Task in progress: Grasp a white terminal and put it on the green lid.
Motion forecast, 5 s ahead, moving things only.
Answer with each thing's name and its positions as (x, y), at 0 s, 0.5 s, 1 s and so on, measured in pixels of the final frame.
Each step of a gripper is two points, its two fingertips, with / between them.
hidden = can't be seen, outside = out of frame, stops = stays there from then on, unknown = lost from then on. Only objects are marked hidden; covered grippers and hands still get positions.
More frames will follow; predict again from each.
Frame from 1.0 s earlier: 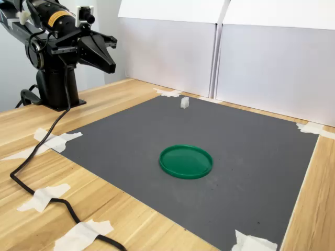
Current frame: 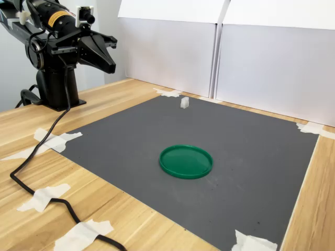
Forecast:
black robot gripper: (114, 68)/(111, 69) (124, 46)/(123, 47) (144, 29)/(142, 30) (169, 23)/(170, 24) (174, 36)/(182, 36) (171, 52)/(185, 52) (171, 65)/(187, 68) (171, 78)/(190, 83) (172, 93)/(191, 99) (173, 99)/(190, 106) (176, 102)/(189, 108)

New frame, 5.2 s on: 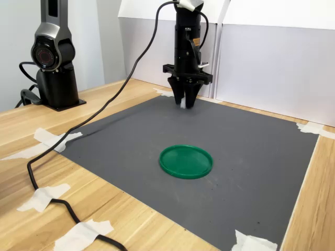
white terminal block: (185, 102) (180, 101) (184, 68) (166, 65) (160, 108) (173, 137) (182, 144) (185, 147) stops
black robot gripper: (178, 104)/(189, 108) (180, 104)/(184, 106) (185, 70)/(188, 72) (167, 68)/(169, 70) (161, 111)/(163, 115) (175, 140)/(177, 144) (179, 142)/(185, 149) (187, 119)/(195, 127) (213, 65)/(219, 65) outside outside

